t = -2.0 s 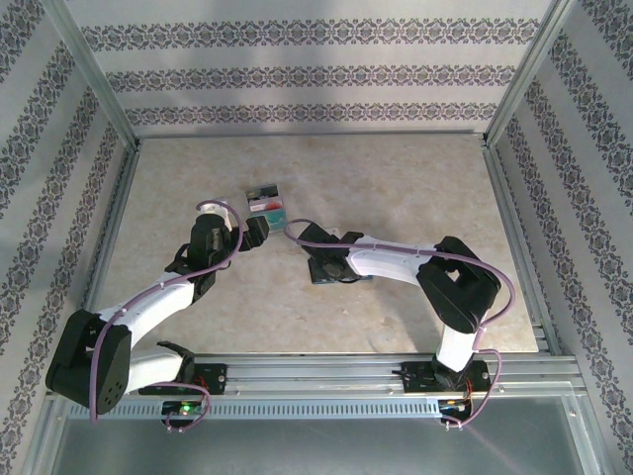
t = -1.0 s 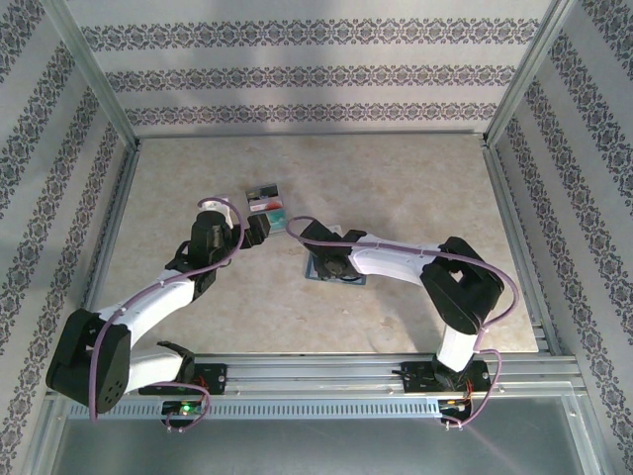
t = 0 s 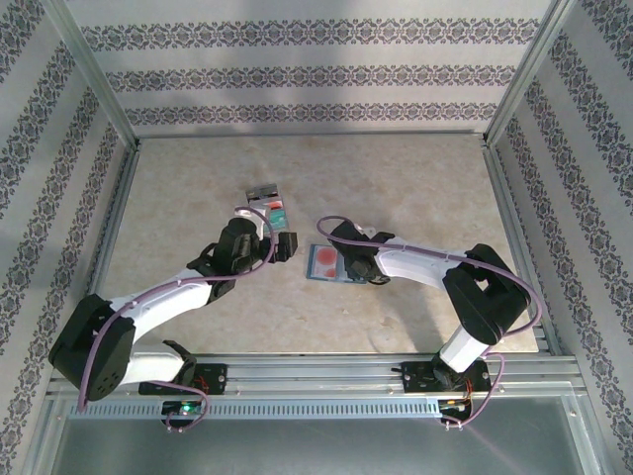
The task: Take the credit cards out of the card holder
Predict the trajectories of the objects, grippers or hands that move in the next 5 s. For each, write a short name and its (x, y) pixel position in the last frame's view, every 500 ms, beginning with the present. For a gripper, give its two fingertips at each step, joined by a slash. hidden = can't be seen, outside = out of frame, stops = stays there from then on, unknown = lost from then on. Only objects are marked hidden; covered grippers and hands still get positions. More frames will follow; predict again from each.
robot's left gripper: (262, 226)/(294, 231) (284, 247)/(306, 252) (306, 265)/(320, 269) (321, 276)/(330, 279) (322, 256)/(331, 259) (328, 255)/(335, 257) (328, 258)/(331, 259) (328, 258)/(329, 258) (326, 257)/(327, 257) (322, 255)/(323, 256) (319, 257)/(320, 258)
robot's right gripper: (359, 267)/(370, 266) (365, 266)/(376, 266) (357, 253)/(369, 254) (340, 254)/(351, 256) (342, 257)/(351, 259) (340, 263)/(349, 265) (337, 263)/(345, 265) (337, 263)/(343, 265) (335, 261)/(339, 264) (334, 261)/(335, 262) (342, 258)/(342, 258)

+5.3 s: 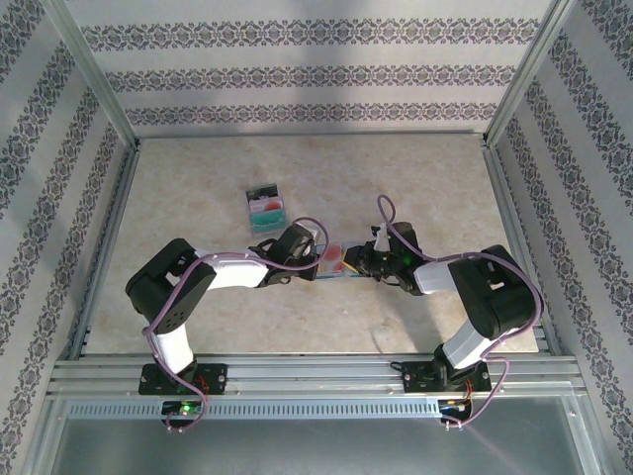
red and white credit card: (332, 258) (332, 258) (332, 258) (332, 258) (331, 258) (335, 257) (343, 255) (349, 252) (349, 249) (334, 252) (328, 255)
robot's left gripper: (317, 259)/(318, 260) (317, 259)/(318, 260) (321, 249)/(322, 250) (326, 255)/(327, 255) (326, 255)/(327, 256) (323, 255)/(324, 255) (321, 253)/(324, 254) (321, 227)/(330, 230) (305, 205)/(321, 215) (322, 221)/(327, 238) (324, 238)/(325, 251)
robot's right gripper: (342, 257)/(343, 258) (344, 257)/(344, 257) (344, 257)/(344, 257) (341, 259)/(342, 260) (335, 254)/(338, 257) (341, 253)/(341, 254) (350, 251)/(350, 252) (356, 248)/(357, 248) (357, 247)/(357, 247) (339, 245)/(339, 245) (334, 250)/(334, 250)

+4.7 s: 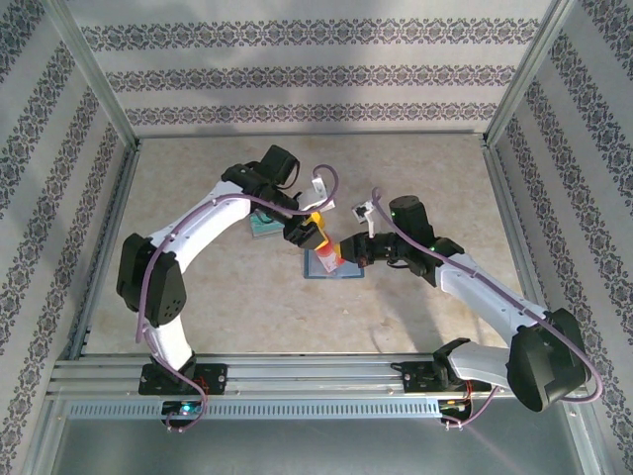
red and white credit card: (328, 254) (328, 255) (326, 252) (322, 257) (321, 256) (335, 233) (345, 214) (348, 201) (347, 200) (345, 198) (332, 191)
robot's left gripper: (325, 225)/(328, 241) (325, 243)/(325, 249) (322, 248)/(322, 248) (316, 254)/(316, 254) (316, 255)/(316, 255) (302, 211)/(314, 226) (310, 202)/(318, 202) (330, 200)/(336, 199) (337, 195)/(339, 195) (344, 197)/(344, 197) (328, 183)/(328, 183)
robot's right gripper: (335, 248)/(335, 248) (334, 250)/(334, 250) (334, 245)/(341, 241) (324, 251)/(331, 245) (318, 256)/(319, 255) (336, 236)/(336, 235) (355, 203)/(355, 203) (356, 199)/(356, 199) (353, 197)/(353, 197) (350, 196)/(350, 196) (361, 199)/(368, 201)

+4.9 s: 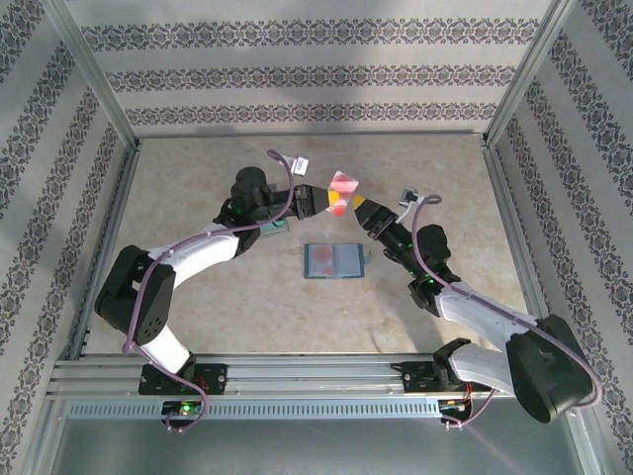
red and white credit card: (340, 193) (301, 182) (277, 196) (267, 203) stops
robot's left gripper: (339, 192)/(339, 192) (300, 180)/(300, 180) (272, 194)/(272, 195) (266, 198)/(266, 199) (265, 199)/(265, 199) (264, 200)/(265, 204) (262, 185)/(264, 195) (236, 163)/(261, 188) (202, 179)/(237, 181) stops
robot's right gripper: (357, 197)/(361, 199) (368, 213)/(385, 218) (368, 226)/(400, 235) (368, 228)/(401, 236) (370, 224)/(402, 233) (368, 225)/(401, 233) (352, 231)/(385, 236) (326, 245)/(351, 244) (314, 260)/(337, 257) (312, 265)/(335, 261) (318, 263)/(331, 261)

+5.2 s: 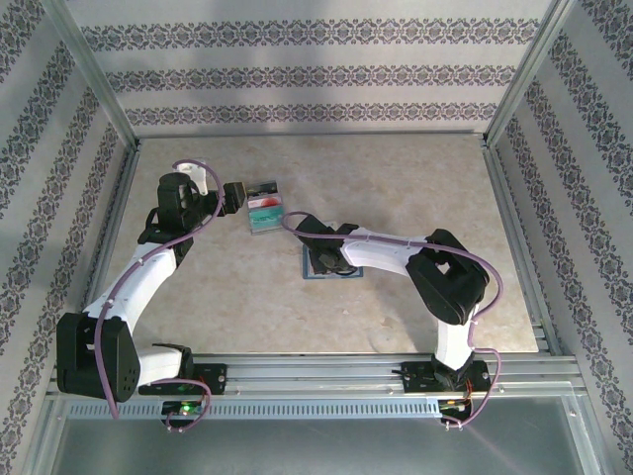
robot's left gripper: (205, 181)/(238, 180) (202, 180)/(237, 180) (252, 200)/(281, 207) (284, 245)/(299, 249) (298, 254)/(307, 256) (299, 259)/(307, 261) (302, 258)/(307, 260) stops
robot's right gripper: (322, 262)/(337, 259) (342, 261)/(358, 259) (362, 265)/(377, 266) (353, 256)/(369, 258) (326, 254)/(337, 256) (322, 254)/(331, 257) (320, 254)/(329, 256) (320, 253)/(327, 256) stops

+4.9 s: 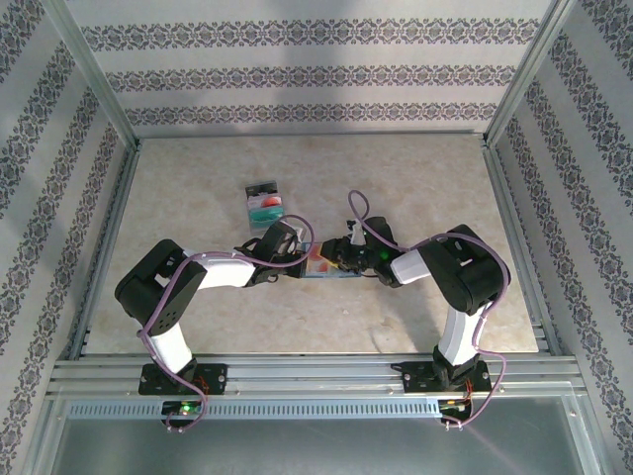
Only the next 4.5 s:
red and white credit card: (318, 258) (318, 257) (321, 256) (323, 256) (326, 255) (332, 254) (339, 248) (333, 235) (327, 222) (321, 214)
robot's left gripper: (305, 258)/(308, 258) (306, 258)/(308, 258) (306, 258)/(308, 258) (306, 258)/(308, 258) (306, 258)/(308, 258) (306, 258)/(308, 258) (300, 251)/(312, 253) (309, 230)/(327, 234) (317, 221)/(331, 222) (319, 208)/(325, 208)
robot's right gripper: (317, 251)/(322, 255) (322, 250)/(325, 253) (326, 249)/(329, 252) (330, 249)/(332, 250) (332, 249)/(332, 250) (339, 249)/(339, 249) (349, 242)/(349, 242) (346, 231)/(346, 231) (336, 211)/(336, 211) (329, 208)/(329, 208)

